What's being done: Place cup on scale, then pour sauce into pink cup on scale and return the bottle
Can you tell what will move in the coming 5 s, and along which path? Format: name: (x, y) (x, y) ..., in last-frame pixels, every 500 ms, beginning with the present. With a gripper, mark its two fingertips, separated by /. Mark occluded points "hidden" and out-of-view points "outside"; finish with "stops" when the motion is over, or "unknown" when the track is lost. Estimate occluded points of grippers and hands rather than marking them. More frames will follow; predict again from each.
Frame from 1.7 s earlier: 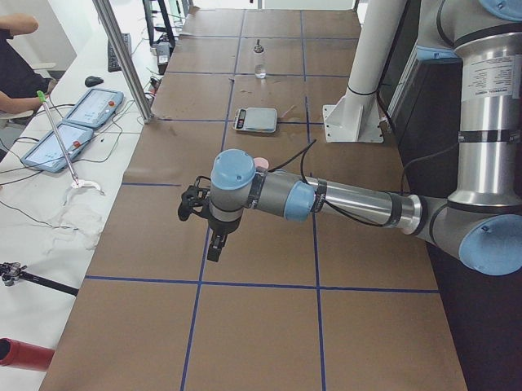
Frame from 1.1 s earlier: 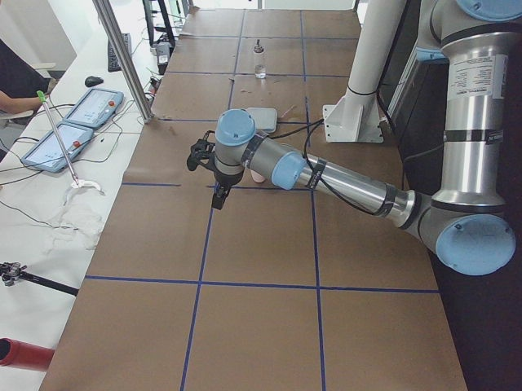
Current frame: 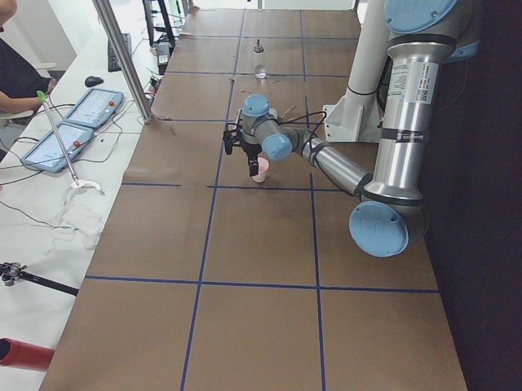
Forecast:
pink cup: (259, 169) (259, 169) (259, 169) (259, 169) (260, 166) (260, 163) (261, 157) (260, 139) (260, 121) (259, 104) (259, 107)
robot's left gripper: (252, 176)/(250, 157) (254, 182)/(251, 165) (255, 183)/(253, 166) (259, 183)/(257, 166) (263, 184)/(261, 168) (262, 178)/(262, 175) (263, 161)/(263, 161) (259, 123)/(259, 123) (260, 106)/(260, 105) (264, 109)/(264, 108) (264, 112)/(264, 112)

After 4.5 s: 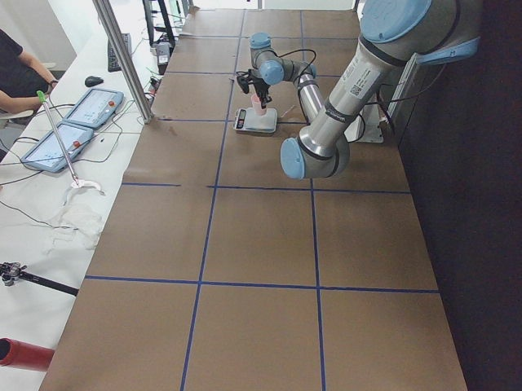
robot's left gripper: (264, 109)/(264, 108) (264, 112)/(264, 112) (264, 113)/(263, 112) (266, 115)/(260, 104) (264, 103)/(258, 89) (258, 97)/(253, 81) (251, 97)/(247, 79) (243, 109)/(244, 91) (239, 127)/(244, 110) (223, 169)/(236, 152) (210, 201)/(226, 182)
robot's right gripper: (250, 3)/outside (250, 2)/outside (250, 3)/outside (250, 3)/outside outside outside (268, 10)/(271, 4) (273, 24)/(276, 19) (275, 43)/(277, 35) (268, 55)/(271, 47) (263, 61)/(266, 52)

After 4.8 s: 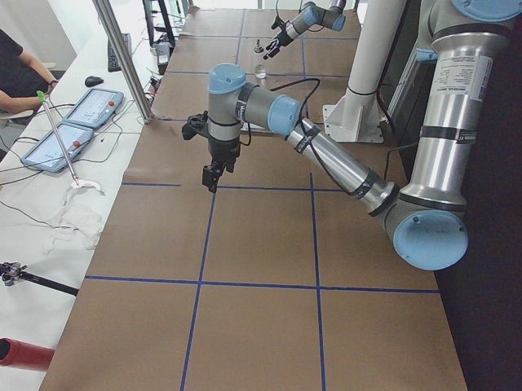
clear glass sauce bottle: (259, 62) (259, 62) (259, 62) (259, 62) (259, 62) (259, 62) (259, 61) (258, 60) (257, 59) (255, 55) (249, 44)
robot's left gripper: (213, 191)/(229, 173) (207, 204)/(224, 185) (204, 208)/(221, 188) stops
robot's right gripper: (265, 59)/(268, 51) (262, 61)/(264, 51) (261, 62)/(264, 52) (260, 67)/(263, 57) (259, 69)/(262, 58) (258, 70)/(261, 60) (258, 69)/(260, 60) (258, 69)/(260, 60) (256, 68)/(259, 59) (251, 60)/(253, 53) (246, 48)/(247, 40)

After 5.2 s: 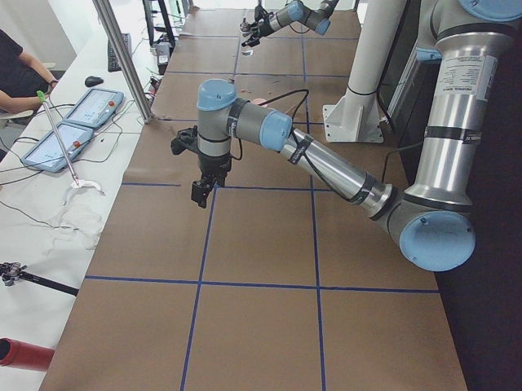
clear glass sauce bottle: (246, 40) (243, 38) (241, 36) (241, 42) (242, 52) (243, 61) stops
robot's left gripper: (203, 206)/(220, 187) (200, 227)/(217, 206) (207, 278)/(225, 254) (211, 287)/(228, 262) (210, 287)/(227, 262) (212, 286)/(228, 261) (213, 284)/(229, 259) (213, 285)/(229, 260) (213, 287)/(229, 262) stops
robot's right gripper: (244, 46)/(244, 38) (239, 45)/(238, 35) (237, 44)/(235, 31) (239, 54)/(236, 41) (242, 68)/(239, 55) (242, 69)/(239, 56) (239, 73)/(236, 61) (239, 72)/(237, 62) (241, 72)/(239, 63) (241, 70)/(240, 62) (242, 67)/(242, 59)

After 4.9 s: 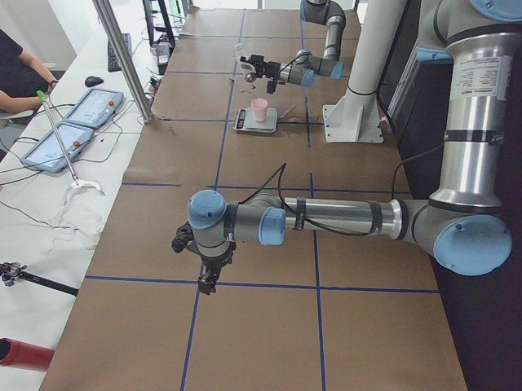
robot's left gripper: (213, 289)/(229, 263) (212, 289)/(228, 263) (212, 288)/(227, 262) (212, 283)/(228, 257) (212, 279)/(228, 253) (210, 276)/(225, 251) (208, 275)/(224, 249) (206, 273)/(222, 247) (204, 270)/(220, 245) stops

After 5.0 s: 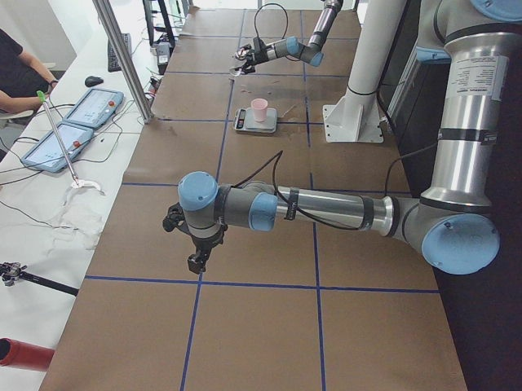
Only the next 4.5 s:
clear glass sauce bottle: (240, 63) (244, 54) (249, 54) (252, 55) (252, 56) (252, 57) (253, 59) stops
robot's right gripper: (236, 70)/(234, 59) (241, 62)/(240, 52) (248, 59)/(248, 51) (249, 60)/(251, 55) (249, 62)/(251, 56) (249, 63)/(251, 57) stops

